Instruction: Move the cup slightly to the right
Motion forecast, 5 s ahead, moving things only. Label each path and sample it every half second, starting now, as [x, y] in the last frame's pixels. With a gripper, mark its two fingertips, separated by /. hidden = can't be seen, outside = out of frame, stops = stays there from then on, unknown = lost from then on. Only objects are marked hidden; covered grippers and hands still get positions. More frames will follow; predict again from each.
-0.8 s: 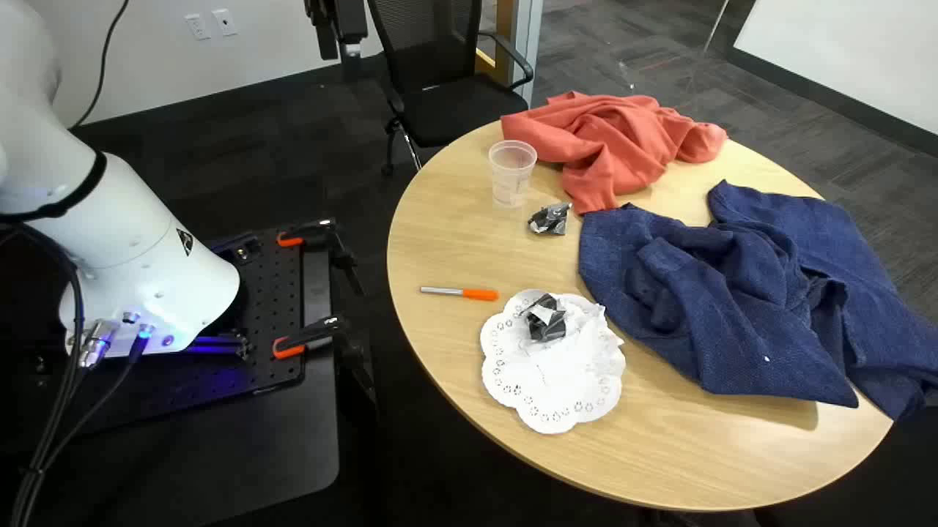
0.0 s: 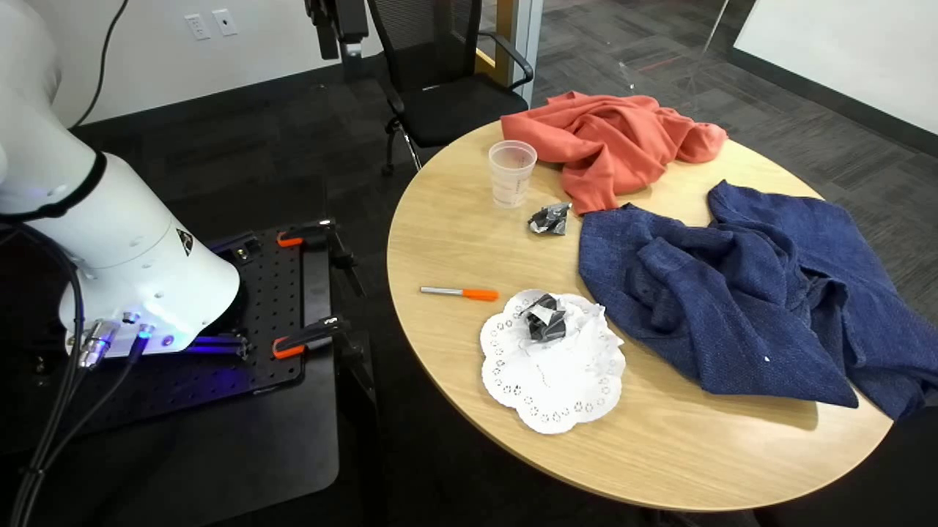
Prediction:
gripper: [357, 75]/[333, 58] [403, 59]/[376, 42] [469, 85]/[443, 65] [517, 116]/[492, 93] [526, 134]/[502, 110] [529, 141]/[506, 117] [535, 166]/[515, 140] [532, 182]/[512, 156] [527, 191]/[512, 170] [522, 186]/[518, 181] [521, 178]/[521, 176]

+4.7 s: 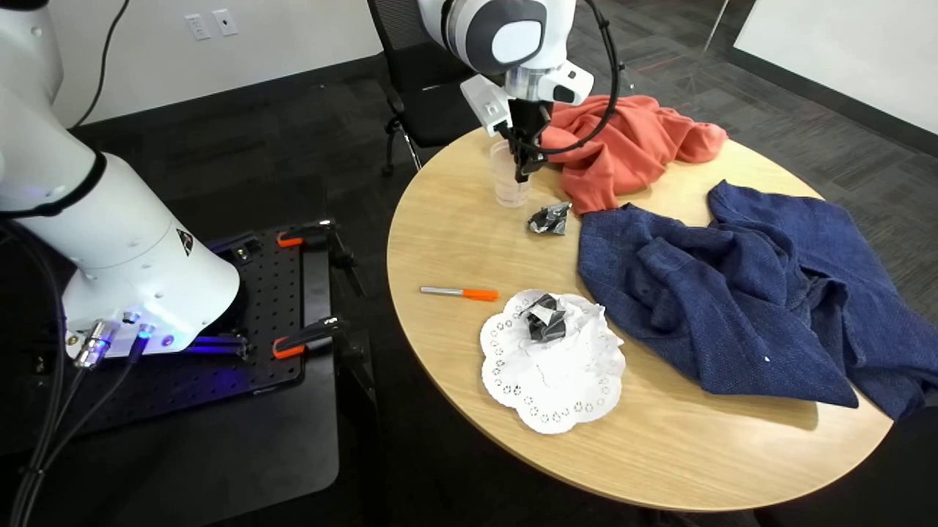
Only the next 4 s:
clear plastic cup: [513, 173] [518, 169] [524, 166] [534, 191] [545, 220] [549, 235] stops
gripper: [522, 181]/[521, 179] [521, 174]/[521, 172] [523, 174]/[523, 172] [537, 203]/[538, 201] [539, 233]/[540, 231] [536, 244]/[537, 242] [534, 247]/[546, 230] [531, 231]/[555, 197] [520, 202]/[544, 166]

